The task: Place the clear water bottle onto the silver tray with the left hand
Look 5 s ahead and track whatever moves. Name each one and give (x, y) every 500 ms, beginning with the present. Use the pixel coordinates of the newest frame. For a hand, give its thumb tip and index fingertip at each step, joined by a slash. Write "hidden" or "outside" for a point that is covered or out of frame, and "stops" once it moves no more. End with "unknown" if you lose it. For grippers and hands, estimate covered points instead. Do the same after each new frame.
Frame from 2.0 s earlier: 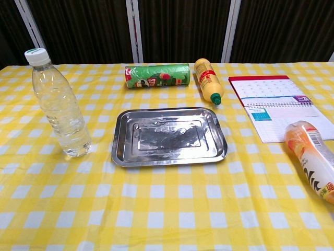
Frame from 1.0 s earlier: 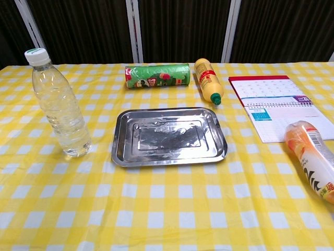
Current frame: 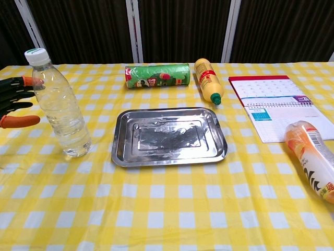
clear water bottle: (61, 106) (62, 106) (67, 106) (66, 104) (64, 72) (83, 19) (43, 10) (20, 58) (32, 32) (30, 5) (11, 48)
left robot hand: (40, 120)/(44, 82) (70, 121)/(73, 86) (84, 108)/(85, 94) (85, 107)/(84, 95) (87, 79)/(86, 66) outside outside (41, 61)/(40, 50) (50, 23)/(49, 12) outside (27, 40)/(26, 30)

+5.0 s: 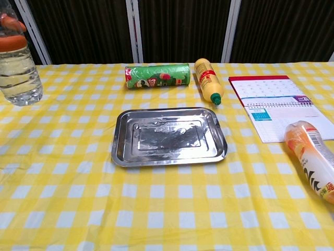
clear water bottle: (11, 48) (41, 42) (88, 40) (50, 35) hidden (78, 49) (115, 62) (148, 76) (155, 92) (151, 101) (142, 104)
left robot hand: (27, 40)/(26, 30) (59, 35)/(58, 26) (110, 33)/(108, 22) (63, 19)/(60, 9) outside (102, 49)/(101, 37) (138, 68)/(134, 53) (168, 84)/(163, 71) (174, 99)/(169, 84) (172, 112)/(166, 97) (157, 114)/(149, 74)

